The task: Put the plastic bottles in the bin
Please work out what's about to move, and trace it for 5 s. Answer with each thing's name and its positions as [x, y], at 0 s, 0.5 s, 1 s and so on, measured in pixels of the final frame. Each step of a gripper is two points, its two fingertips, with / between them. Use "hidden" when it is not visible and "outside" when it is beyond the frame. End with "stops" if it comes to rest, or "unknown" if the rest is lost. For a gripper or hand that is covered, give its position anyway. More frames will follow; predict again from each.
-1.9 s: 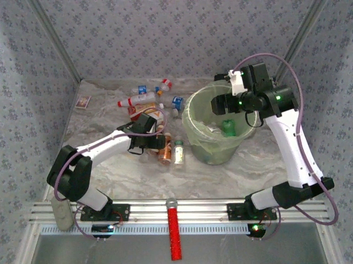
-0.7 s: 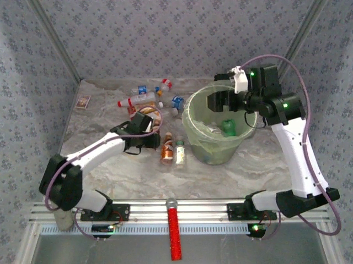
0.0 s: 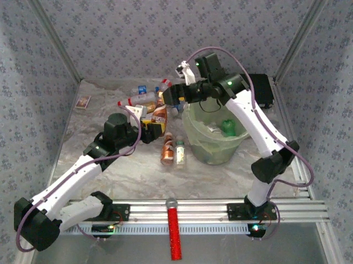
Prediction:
brown coffee bottle: [159, 114] [160, 113] [163, 110] [174, 107] [217, 101] [216, 114] [210, 120] [207, 117] stops
brown coffee bottle: [167, 149] [167, 149] [167, 149] [167, 149] [167, 149] [167, 149] [167, 147] [167, 147] [167, 147] [164, 141] [158, 121]
robot's left gripper: [156, 123]/[163, 125] [157, 121]/[164, 123] [157, 122]/[164, 124] [152, 122]/[166, 126] [152, 141]/[168, 143] [157, 155]/[172, 157] [156, 158]/[170, 159] [157, 157]/[170, 159] [158, 158]/[169, 159] [157, 155]/[167, 156] [153, 132]/[162, 134]
robot's right gripper: [163, 99]/[177, 98] [159, 102]/[167, 102] [159, 101]/[163, 101] [170, 90]/[175, 89] [225, 81]/[232, 81] [217, 102]/[223, 103] [210, 108]/[216, 109] [208, 109]/[218, 111] [219, 100]/[232, 102] [209, 100]/[221, 101] [183, 92]/[195, 90]

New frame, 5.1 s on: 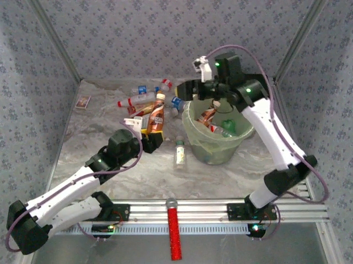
brown coffee bottle: [156, 117] [157, 116] [158, 114] [173, 102] [209, 95] [230, 110] [228, 122] [226, 127] stops
robot's left gripper: [152, 131]/[162, 133] [156, 129]/[164, 131] [156, 127]/[165, 129] [154, 127]/[168, 131] [155, 133]/[170, 136] [155, 138]/[171, 140] [154, 138]/[170, 140] [154, 138]/[170, 140] [156, 141]/[173, 143] [163, 151]/[181, 152] [171, 158]/[189, 161]
robot's right gripper: [176, 92]/[188, 90] [158, 102]/[167, 102] [160, 100]/[164, 100] [169, 83]/[173, 83] [223, 74]/[228, 74] [235, 97]/[241, 95] [222, 114]/[227, 110] [219, 123]/[224, 120] [215, 116]/[228, 108] [216, 106]/[235, 99] [215, 101]/[238, 96]

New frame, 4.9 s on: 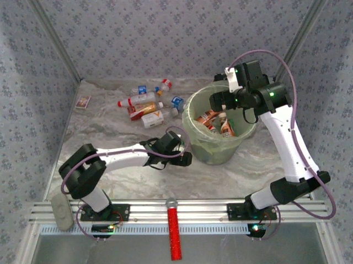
clear bottle with green neck band: [180, 152] [180, 152] [173, 143] [168, 133] [163, 124] [159, 114] [185, 110] [212, 105] [233, 107] [231, 123] [227, 126]
robot's left gripper: [171, 157]/[188, 159] [171, 161]/[183, 163] [165, 151]/[177, 153] [148, 134]/[158, 134] [155, 124]/[164, 126] [158, 124]/[166, 127] [156, 124]/[169, 127] [154, 131]/[168, 132] [152, 135]/[166, 135] [151, 137]/[166, 137] [151, 138]/[166, 138]
robot's right gripper: [215, 102]/[238, 96] [213, 99]/[235, 95] [212, 91]/[231, 92] [182, 87]/[198, 86] [156, 96]/[172, 95] [154, 98]/[163, 98] [156, 93]/[161, 92] [202, 70]/[209, 69] [229, 91]/[237, 90] [225, 114]/[232, 113] [223, 116]/[230, 116]

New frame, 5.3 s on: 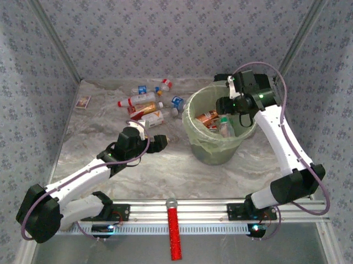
large clear bottle with white label: [158, 117] [158, 117] [158, 117] [158, 117] [156, 117] [155, 117] [159, 115] [166, 111] [169, 110] [174, 101] [221, 93]
robot's left gripper: [150, 139]/[166, 138] [143, 136]/[160, 133] [137, 116]/[155, 120] [146, 113]/[159, 121] [151, 123]/[161, 130] [150, 124]/[159, 130] [143, 117]/[153, 120] [161, 120]/[171, 125] [163, 119]/[172, 123] [159, 117]/[175, 125] [151, 127]/[168, 133]
robot's right gripper: [220, 108]/[234, 107] [221, 105]/[235, 104] [223, 106]/[237, 105] [227, 109]/[242, 109] [228, 111]/[243, 111] [228, 111]/[243, 111] [211, 98]/[223, 97] [174, 94]/[189, 92] [163, 97]/[175, 97] [167, 91]/[176, 91] [222, 74]/[234, 74]

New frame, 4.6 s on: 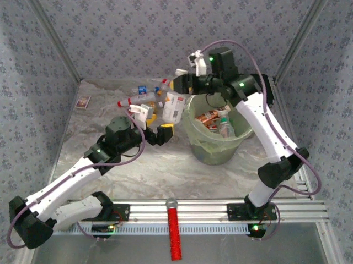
large clear bottle with white label: [175, 99] [232, 91] [235, 104] [237, 118] [232, 119] stops
robot's left gripper: [157, 117]/[173, 125] [151, 127]/[168, 133] [151, 128]/[168, 133] [150, 129]/[167, 134] [149, 130]/[166, 134] [147, 129]/[164, 134] [137, 130]/[155, 130] [129, 110]/[147, 114] [130, 104]/[146, 111] [133, 110]/[145, 116] [136, 112]/[142, 116]
robot's right gripper: [173, 85]/[182, 85] [231, 78]/[244, 77] [234, 97]/[247, 95] [229, 105]/[241, 103] [227, 100]/[242, 97] [222, 110]/[230, 108] [223, 101]/[234, 98] [223, 105]/[235, 103] [230, 111]/[242, 109] stops

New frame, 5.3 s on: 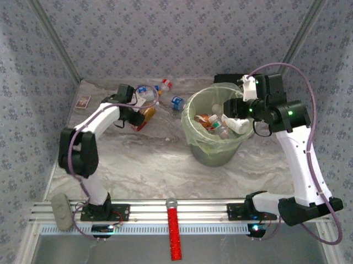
red and gold labelled bottle: [145, 116] [152, 111] [155, 106] [162, 101] [184, 88] [231, 99] [230, 105] [224, 114] [217, 122] [213, 127] [213, 127]
robot's left gripper: [134, 117]/[141, 121] [138, 118]/[146, 121] [146, 114]/[154, 117] [147, 112]/[160, 116] [143, 115]/[160, 121] [142, 122]/[160, 125] [140, 124]/[159, 127] [140, 124]/[159, 127] [141, 124]/[159, 127] [141, 124]/[160, 127] [138, 122]/[157, 124]
robot's right gripper: [226, 107]/[238, 106] [185, 94]/[198, 90] [151, 97]/[168, 93] [154, 97]/[164, 95] [184, 73]/[196, 71] [225, 96]/[239, 91] [220, 96]/[232, 90] [214, 100]/[226, 94] [211, 122]/[222, 117] [208, 113]/[225, 107] [203, 121]/[214, 118]

